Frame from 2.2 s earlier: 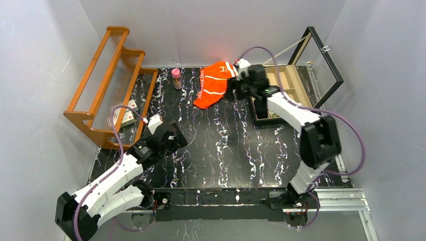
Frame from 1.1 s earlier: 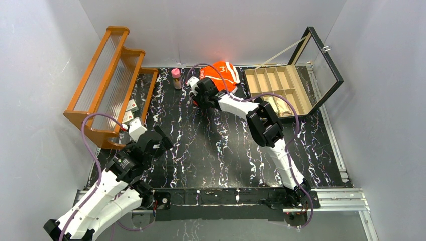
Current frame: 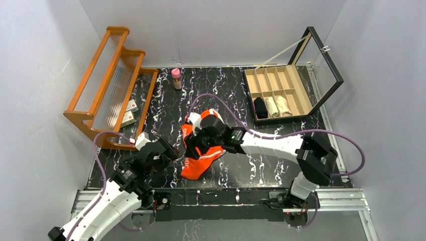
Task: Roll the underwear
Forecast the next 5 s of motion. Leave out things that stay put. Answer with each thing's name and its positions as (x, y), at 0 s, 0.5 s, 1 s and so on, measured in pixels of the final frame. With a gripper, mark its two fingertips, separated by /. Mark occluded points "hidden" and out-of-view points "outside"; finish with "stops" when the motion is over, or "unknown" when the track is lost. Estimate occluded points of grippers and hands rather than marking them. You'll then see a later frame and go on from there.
orange underwear with white trim: (204, 142) (204, 142) (204, 142) (204, 142) (205, 142) (193, 123) (196, 127) (203, 137) (209, 148) (210, 149) (210, 152)
robot's left gripper: (166, 163)/(179, 151) (174, 175)/(185, 164) (181, 177)/(188, 171) (187, 175)/(189, 174) (186, 171)/(186, 171) (167, 141)/(167, 141) (157, 127)/(157, 127) (171, 135)/(177, 134) (178, 133)/(192, 130) (184, 152)/(195, 149) (180, 159)/(192, 155)
robot's right gripper: (185, 155)/(193, 145) (191, 116)/(202, 107) (188, 124)/(195, 113) (188, 130)/(191, 120) (191, 121)/(191, 121) (206, 94)/(206, 94) (218, 124)/(218, 124) (221, 119)/(230, 120) (220, 116)/(226, 116) (219, 128)/(225, 129) (222, 150)/(230, 150)

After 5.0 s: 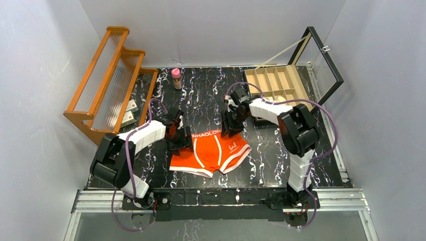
orange underwear with white trim: (210, 152) (207, 166) (207, 166) (207, 162) (204, 151) (200, 141) (200, 141) (201, 141) (203, 142) (207, 146) (208, 147)
robot's left gripper: (181, 154)/(193, 151) (174, 150)/(190, 147) (173, 141)/(189, 138) (178, 149)/(190, 146) (183, 141)/(183, 141) (159, 129)/(171, 124) (164, 123)/(178, 119) (168, 148)/(181, 142) (167, 151)/(178, 144) (166, 157)/(176, 150) (161, 153)/(173, 146)
robot's right gripper: (221, 137)/(229, 137) (220, 140)/(232, 139) (231, 141)/(243, 145) (232, 145)/(238, 148) (228, 135)/(228, 135) (222, 109)/(225, 108) (220, 103)/(226, 103) (214, 147)/(219, 147) (219, 151)/(224, 151) (223, 157)/(228, 156) (213, 145)/(219, 144)

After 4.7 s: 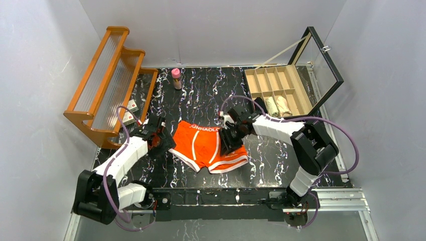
orange underwear with white trim: (208, 147) (208, 147) (208, 147) (209, 148) (209, 148) (208, 148) (207, 147) (205, 146) (203, 145) (202, 143) (200, 142)
robot's left gripper: (162, 155)/(173, 148) (163, 150)/(172, 145) (169, 147)/(169, 147) (169, 151)/(169, 151) (168, 153)/(168, 153) (168, 154)/(168, 154) (162, 154)/(162, 154) (153, 152)/(158, 149) (171, 137)/(179, 132) (168, 144)/(176, 140) (168, 142)/(178, 137)
robot's right gripper: (220, 155)/(225, 154) (197, 125)/(205, 124) (184, 115)/(191, 112) (180, 124)/(186, 118) (177, 133)/(180, 126) (181, 126)/(181, 126) (173, 117)/(176, 113) (180, 115)/(189, 107) (211, 126)/(219, 126) (214, 126)/(224, 126) (218, 118)/(225, 119)

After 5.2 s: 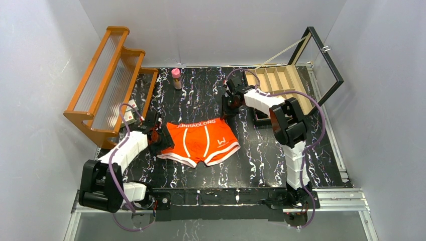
orange underwear with white trim: (199, 142) (199, 142) (199, 141) (199, 141) (199, 141) (209, 139) (218, 137) stops
robot's left gripper: (163, 153)/(172, 147) (161, 150)/(172, 144) (153, 151)/(166, 142) (156, 157)/(164, 149) (157, 155)/(162, 150) (161, 154)/(166, 149) (169, 155)/(175, 149) (175, 146)/(181, 142) (179, 147)/(182, 145) (179, 147)/(179, 147) (178, 147)/(178, 147)
robot's right gripper: (221, 118)/(223, 118) (220, 119)/(228, 120) (207, 133)/(213, 134) (187, 122)/(194, 122) (180, 121)/(187, 120) (200, 140)/(206, 139) (208, 129)/(217, 128) (208, 107)/(218, 111) (194, 109)/(205, 111) (181, 111)/(192, 111) (182, 115)/(190, 115)

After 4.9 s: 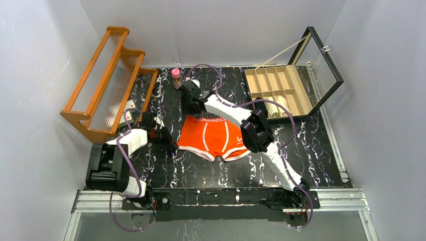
orange underwear with white trim: (218, 137) (218, 137) (216, 136) (214, 135) (210, 136) (213, 135) (221, 135) (227, 134) (232, 135) (236, 136) (237, 136)
robot's left gripper: (178, 147)/(178, 147) (178, 147)/(178, 147) (177, 147)/(177, 147) (176, 148)/(176, 148) (171, 135)/(171, 135) (187, 137)/(187, 137) (211, 135)/(211, 135) (230, 130)/(230, 130) (239, 139)/(239, 139) (249, 142)/(249, 142) (253, 149)/(253, 149)
robot's right gripper: (183, 113)/(192, 113) (183, 118)/(191, 118) (185, 117)/(187, 116) (183, 118)/(183, 118) (181, 111)/(181, 111) (194, 108)/(194, 108) (217, 104)/(217, 104) (230, 104)/(230, 104) (237, 109)/(237, 109) (243, 111)/(243, 111) (247, 114)/(247, 114)

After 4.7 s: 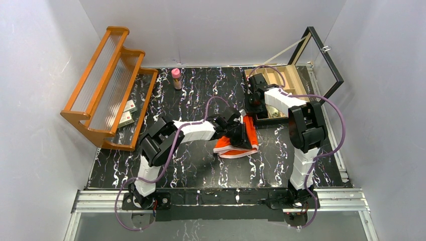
orange underwear with white trim: (237, 136) (237, 136) (237, 136) (235, 136) (226, 139) (218, 141) (210, 141) stops
robot's left gripper: (253, 148)/(253, 148) (248, 150)/(254, 149) (217, 141)/(228, 140) (209, 147)/(220, 144) (211, 148)/(212, 148) (181, 139)/(186, 137) (177, 149)/(188, 143) (197, 140)/(207, 139) (213, 150)/(223, 152) (216, 152)/(221, 154) (216, 152)/(222, 154)
robot's right gripper: (246, 114)/(246, 114) (241, 111)/(247, 111) (236, 110)/(243, 110) (234, 135)/(239, 136) (228, 139)/(233, 140) (201, 139)/(207, 140) (221, 123)/(231, 126) (225, 125)/(232, 128) (224, 122)/(230, 125) stops

